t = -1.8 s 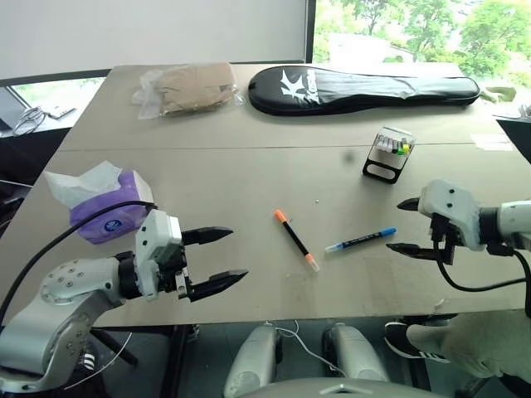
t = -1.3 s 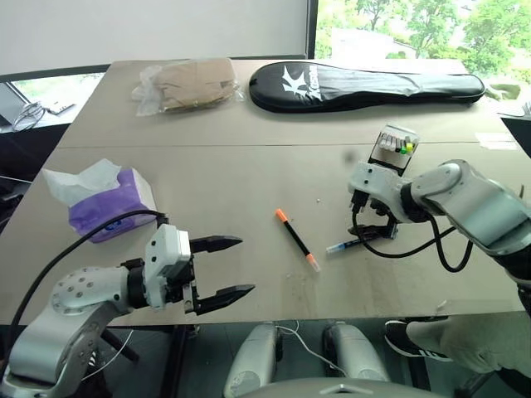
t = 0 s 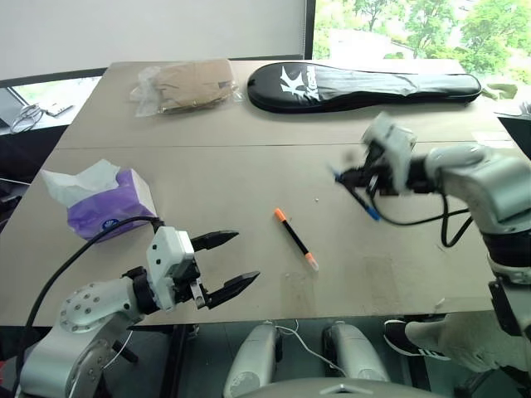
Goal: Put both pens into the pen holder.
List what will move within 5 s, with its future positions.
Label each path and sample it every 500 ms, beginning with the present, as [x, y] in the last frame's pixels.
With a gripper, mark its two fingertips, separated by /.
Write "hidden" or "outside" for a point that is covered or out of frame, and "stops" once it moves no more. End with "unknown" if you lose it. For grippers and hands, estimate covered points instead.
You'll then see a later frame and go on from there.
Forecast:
black pen with blue cap: [354, 193] [374, 114] [384, 99] [382, 114] [383, 122] [381, 127] [384, 137] [389, 149] stops
black pen with orange cap: [295, 239] [295, 239] [295, 239] [295, 239] [295, 239] [295, 239] [295, 239] [295, 239] [295, 239] [300, 236] [313, 230]
left gripper: [239, 233]/[260, 272] [243, 213]/[266, 251] [246, 204]/[269, 240] [246, 202]/[270, 238] [248, 192]/[273, 229] [246, 184]/[272, 219] [250, 192]/[275, 224] [256, 206]/[275, 238] [254, 219]/[267, 255] [243, 228]/[255, 263] [234, 231]/[248, 265]
right gripper: [339, 176]/[336, 179] [371, 94]/[367, 98] [386, 80]/[379, 84] [382, 95]/[375, 100] [382, 102]/[373, 109] [390, 99]/[370, 113] [404, 111]/[374, 132] [400, 158]/[368, 187] [345, 199]/[322, 228] [314, 215]/[300, 239] [313, 218]/[305, 231]

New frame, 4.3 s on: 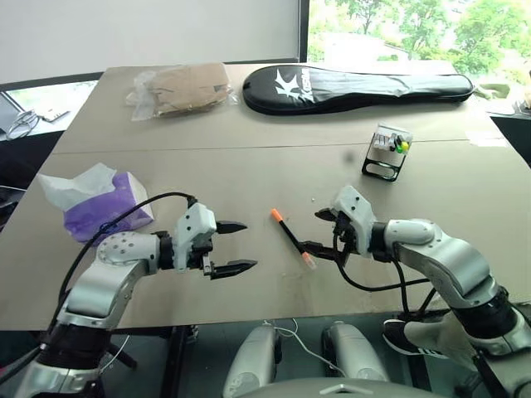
black pen with orange cap: [295, 239] [308, 232] [320, 226] [345, 226] [353, 186] [364, 136] [377, 95] [395, 95] [393, 99] [381, 111] [375, 121]
left gripper: [247, 227]/[257, 262] [238, 230]/[251, 264] [228, 233]/[245, 266] [233, 226]/[251, 259] [244, 220]/[264, 252] [258, 212]/[279, 244] [268, 206]/[290, 239] [263, 213]/[283, 246] [266, 207]/[288, 239] [272, 196]/[296, 228] [273, 196]/[298, 228]
right gripper: [314, 214]/[298, 243] [313, 217]/[303, 234] [312, 220]/[308, 226] [334, 221]/[329, 226] [345, 179]/[339, 183] [361, 125]/[354, 130] [378, 82]/[370, 87] [399, 82]/[391, 86] [396, 87]/[388, 91] [381, 99]/[374, 104] [375, 105]/[365, 113]

